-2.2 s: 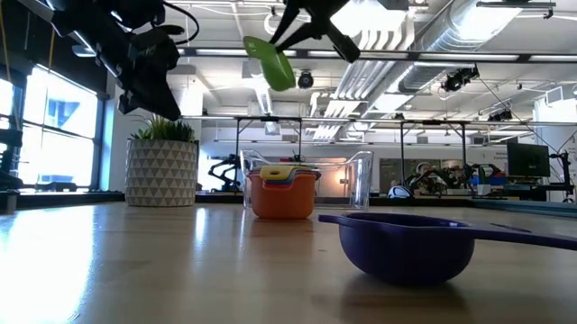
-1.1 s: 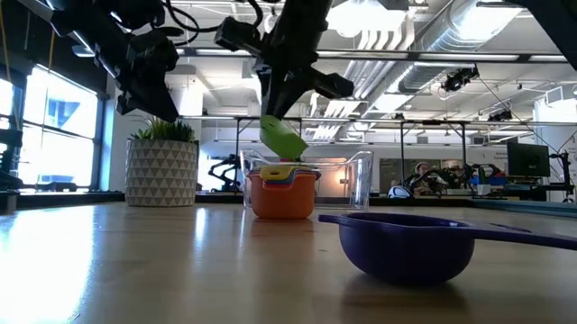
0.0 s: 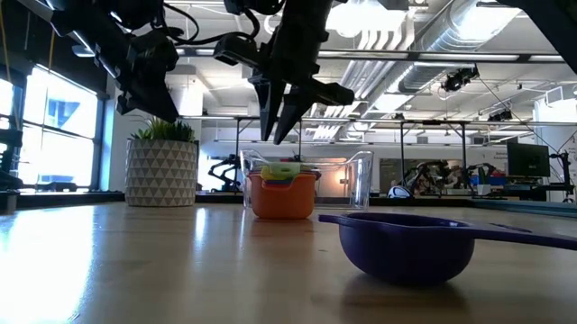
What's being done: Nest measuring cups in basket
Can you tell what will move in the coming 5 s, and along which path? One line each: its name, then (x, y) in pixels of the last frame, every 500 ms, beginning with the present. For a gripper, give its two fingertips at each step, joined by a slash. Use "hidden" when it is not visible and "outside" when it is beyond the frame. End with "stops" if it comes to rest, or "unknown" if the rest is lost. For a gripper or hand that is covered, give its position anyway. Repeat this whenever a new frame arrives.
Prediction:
robot's left gripper: (174, 120)/(176, 117) (174, 120)/(176, 118) (174, 120)/(176, 118) (174, 121)/(176, 118) (163, 122)/(164, 118) (115, 104)/(113, 98) (56, 72)/(52, 62) outside outside outside outside
robot's right gripper: (267, 141)/(276, 143) (315, 136)/(321, 136) (319, 176)/(325, 177) (307, 180)/(314, 181) (300, 148)/(307, 150) (268, 98)/(275, 101) (269, 54)/(273, 57) (282, 54)/(285, 57) (283, 56)/(286, 59) stops

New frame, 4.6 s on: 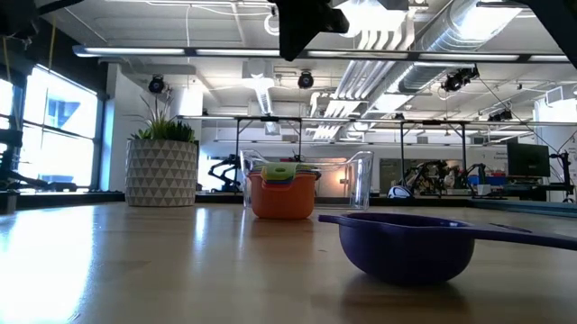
teal measuring cup: hidden hidden hidden hidden hidden hidden (55, 132) (89, 147) (122, 161) (122, 184) (120, 203)
robot's left gripper: outside outside outside outside outside outside (86, 154)/(85, 154) (149, 160)/(149, 160) (161, 159)/(160, 159) (153, 179)/(153, 179) (152, 190)/(150, 190)
robot's right gripper: (285, 58)/(289, 60) (287, 56)/(290, 59) (290, 58)/(293, 60) (291, 58)/(294, 60) (292, 58)/(295, 60) (292, 58)/(295, 60) (295, 59)/(299, 61) (306, 62)/(311, 64) (305, 63)/(310, 65) stops

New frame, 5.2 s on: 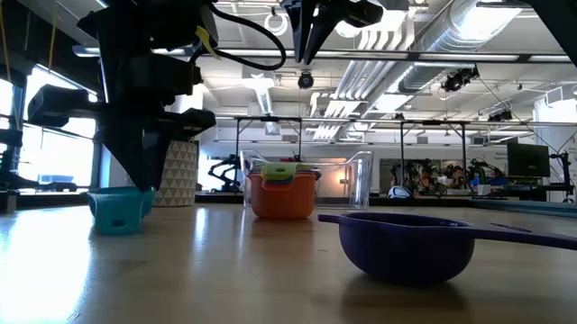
teal measuring cup: (120, 209) (120, 209) (120, 209) (120, 209) (120, 209) (120, 209) (120, 209) (120, 209) (119, 209) (119, 209) (133, 165)
robot's left gripper: (155, 189)/(149, 190) (158, 177)/(146, 178) (130, 120)/(120, 118) (84, 92)/(75, 89) (70, 71)/(62, 67) (70, 64)/(63, 59) (70, 64)/(64, 59) (70, 64)/(64, 59) (73, 65)/(68, 61) stops
robot's right gripper: (300, 62)/(306, 64) (299, 62)/(305, 64) (274, 54)/(279, 56) outside/(221, 4) outside (157, 30)/(170, 41) (135, 111)/(150, 121) (141, 163)/(157, 169) (136, 178)/(151, 182) (139, 195)/(151, 198) (153, 200)/(153, 200)

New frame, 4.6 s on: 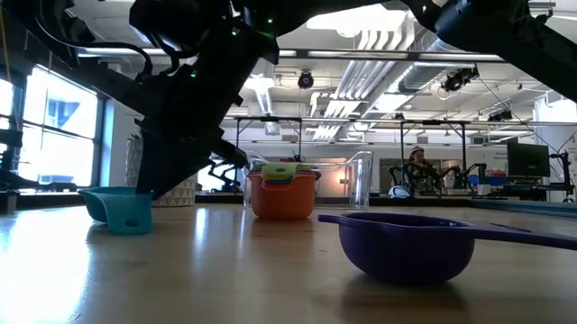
teal measuring cup: (119, 209) (137, 154) (155, 100) (242, 76) (307, 83) (306, 112) (283, 146) (286, 154) (284, 162) (284, 165) (283, 170)
robot's left gripper: (75, 66)/(70, 62) (77, 67)/(72, 62) (80, 67)/(76, 64) (105, 56)/(101, 52) (123, 59)/(121, 56) stops
robot's right gripper: (142, 196)/(150, 198) (157, 194)/(157, 194) (179, 108)/(179, 108) (254, 74)/(254, 74) (323, 68)/(323, 68) (321, 107)/(321, 107) (307, 148)/(307, 148) (307, 151)/(307, 151) (306, 160)/(306, 160) (306, 159)/(307, 160) (300, 152)/(312, 156)

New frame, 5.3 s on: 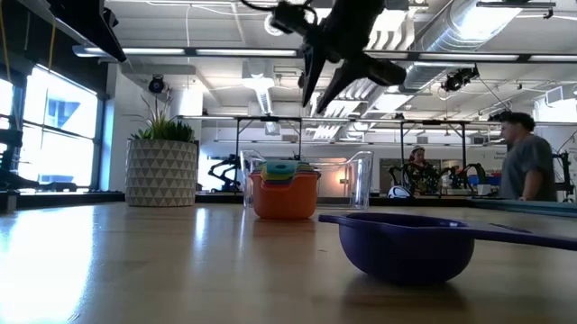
purple measuring cup: (422, 246) (422, 246) (422, 246) (422, 246) (422, 246) (427, 247) (403, 214) (304, 122) (243, 122) (281, 125) (286, 135)
robot's right gripper: (305, 110)/(316, 115) (329, 59)/(340, 71) (371, 12)/(378, 33) (347, 25)/(350, 55) (368, 157)/(361, 167) (404, 257)/(390, 251) (392, 253)/(392, 253) (282, 153)/(282, 153) (255, 137)/(255, 137) (298, 137)/(299, 137) (304, 145)/(304, 145)

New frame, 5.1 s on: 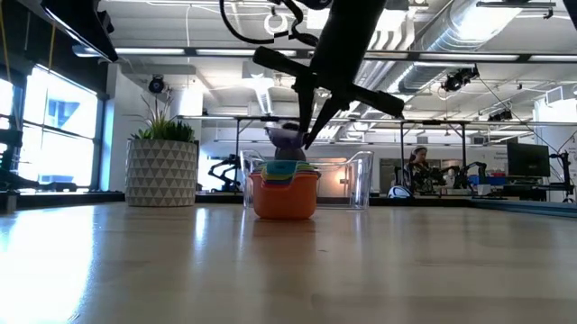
purple measuring cup: (285, 138) (282, 149) (285, 154) (286, 157) (285, 161) (285, 165) stops
robot's right gripper: (303, 146)/(303, 146) (300, 156)/(300, 156) (299, 159)/(302, 160) (298, 159)/(303, 160) (293, 157)/(300, 160) (290, 149)/(305, 154) (226, 79)/(238, 91) (194, 36)/(205, 52) outside/(221, 6) (191, 64)/(204, 77) (212, 138)/(230, 147)

